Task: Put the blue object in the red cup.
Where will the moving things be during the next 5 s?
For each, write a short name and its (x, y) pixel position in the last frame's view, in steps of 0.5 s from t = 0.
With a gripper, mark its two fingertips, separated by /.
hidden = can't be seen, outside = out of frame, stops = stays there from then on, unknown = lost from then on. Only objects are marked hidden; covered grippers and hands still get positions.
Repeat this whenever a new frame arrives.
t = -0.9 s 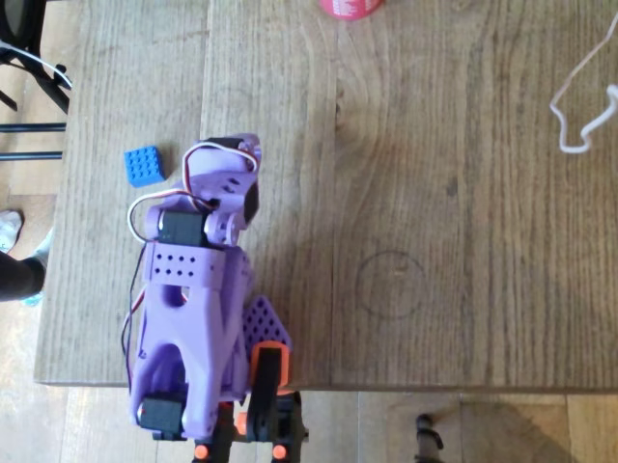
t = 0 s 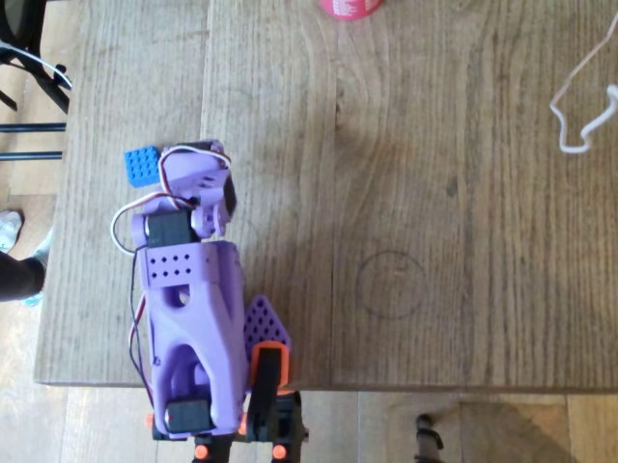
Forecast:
purple robot gripper: (210, 180)/(210, 171) (192, 178)/(194, 168) (153, 158)/(156, 147) (115, 163)/(121, 146) (117, 170)/(135, 136) (122, 173)/(143, 138) (129, 174)/(149, 143) (135, 176)/(154, 148) outside outside outside

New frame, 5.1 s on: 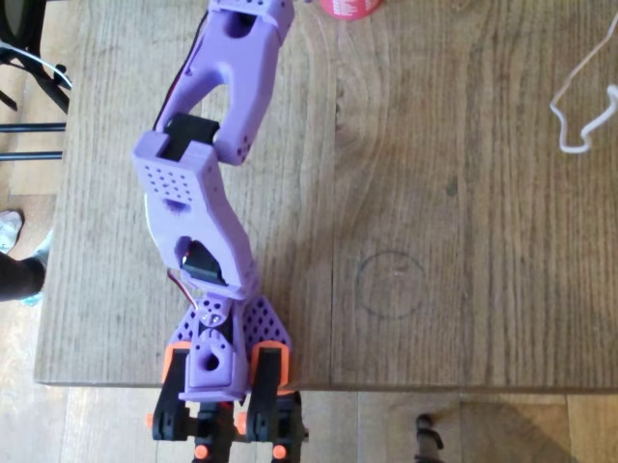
purple robot gripper: outside outside outside outside outside outside outside (197, 118)/(200, 104) (222, 182)/(224, 172) (230, 193)/(232, 183) (230, 193)/(232, 183)

